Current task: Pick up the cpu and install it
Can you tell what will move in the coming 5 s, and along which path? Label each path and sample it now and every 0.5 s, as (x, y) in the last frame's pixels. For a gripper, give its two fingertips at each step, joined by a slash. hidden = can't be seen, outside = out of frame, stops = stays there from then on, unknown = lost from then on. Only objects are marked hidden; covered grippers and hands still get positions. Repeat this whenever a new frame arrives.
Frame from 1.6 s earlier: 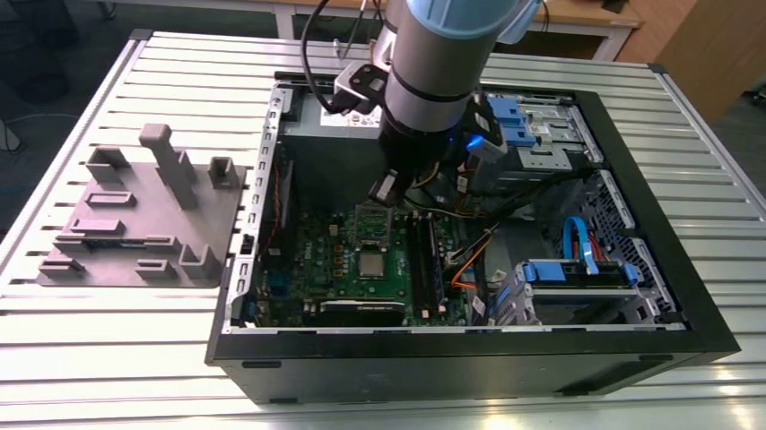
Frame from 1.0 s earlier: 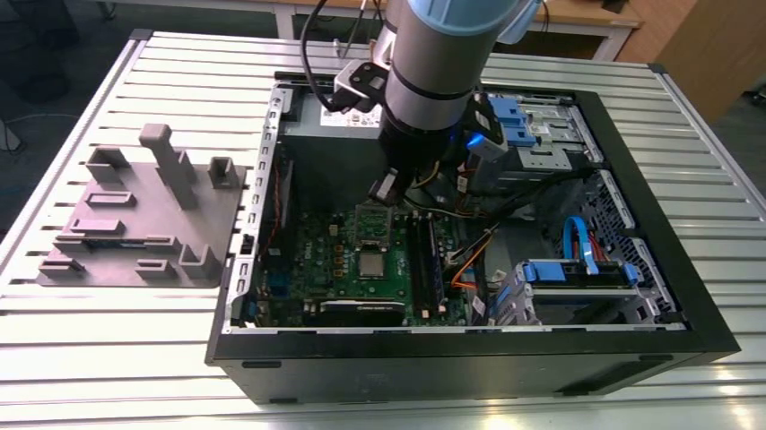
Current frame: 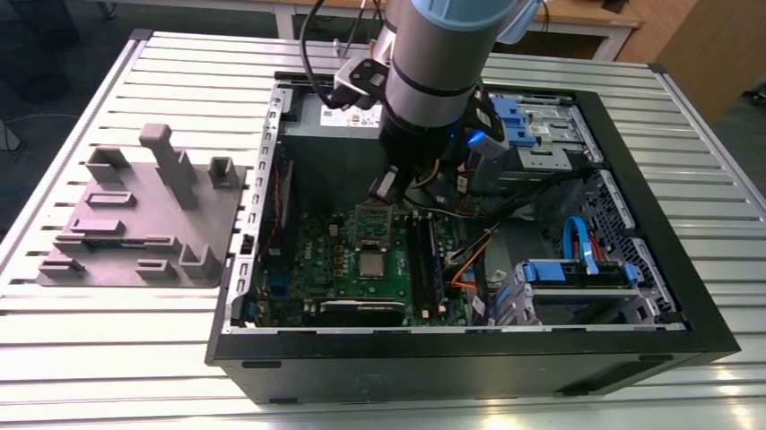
gripper: (397, 199)/(397, 199) (397, 198)/(397, 198) (397, 200)/(397, 200) (398, 203)/(398, 203) (398, 204)/(398, 204) (397, 205)/(397, 205) (396, 207)/(396, 207) (395, 209)/(395, 209) stops

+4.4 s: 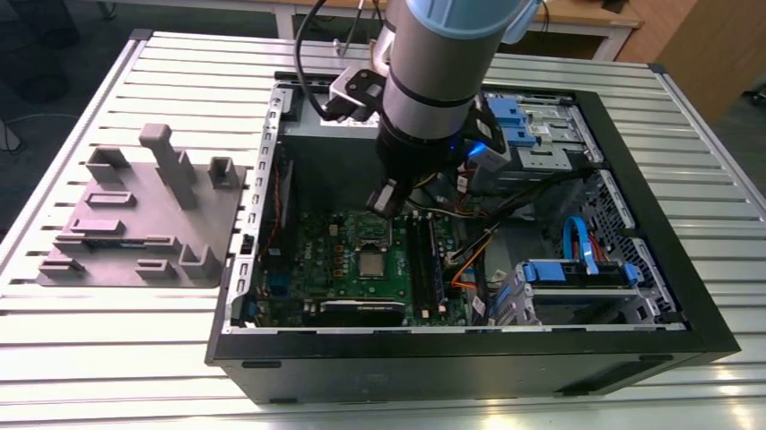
metal CPU socket cover: (373, 231) (373, 232) (373, 233) (373, 233) (373, 235) (373, 236) (373, 237) (373, 248) (372, 266) stops
gripper: (396, 213)/(396, 213) (396, 214)/(396, 214) (396, 215)/(396, 215) (396, 217)/(396, 217) (396, 219)/(396, 219) (396, 221)/(396, 221) (396, 222)/(396, 223) (397, 224)/(396, 224) (397, 225)/(397, 225) (394, 228)/(394, 228) (386, 233)/(386, 233)

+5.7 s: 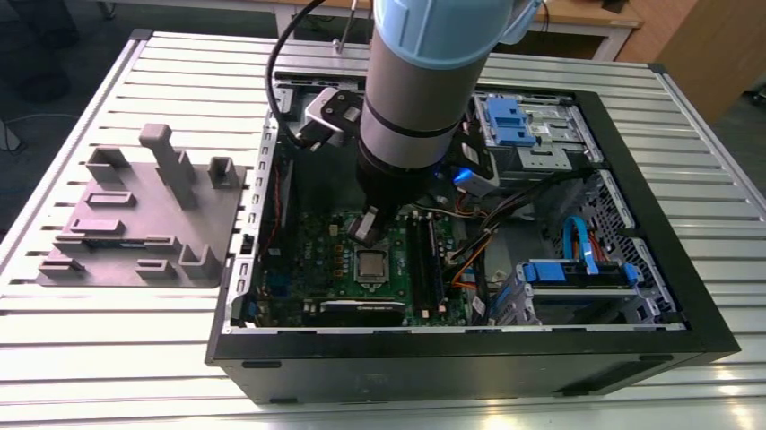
gripper: (381, 235)/(381, 235) (381, 235)/(381, 235) (381, 235)/(381, 235) (385, 235)/(385, 235) (398, 233)/(398, 234) (404, 228)/(404, 228) (408, 226)/(408, 226) (413, 223)/(413, 223) (415, 216)/(415, 216) (415, 212)/(415, 212) (412, 210)/(412, 210)

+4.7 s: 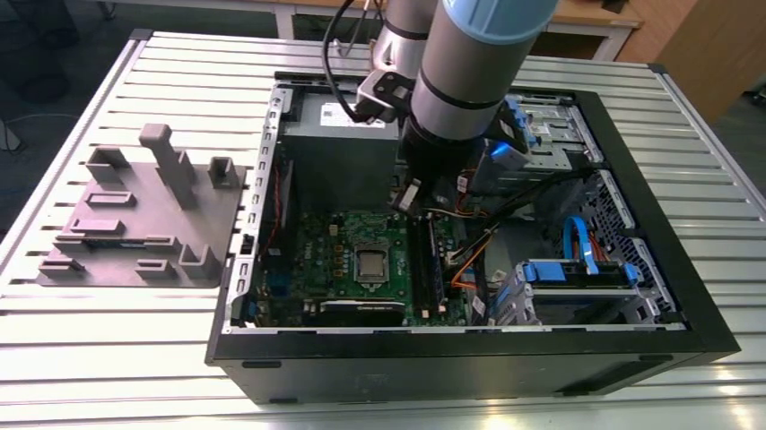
gripper: (414, 211)/(414, 211) (409, 210)/(409, 210) (407, 210)/(407, 210) (407, 214)/(407, 215) (406, 217)/(406, 217) (403, 217)/(403, 217) stops

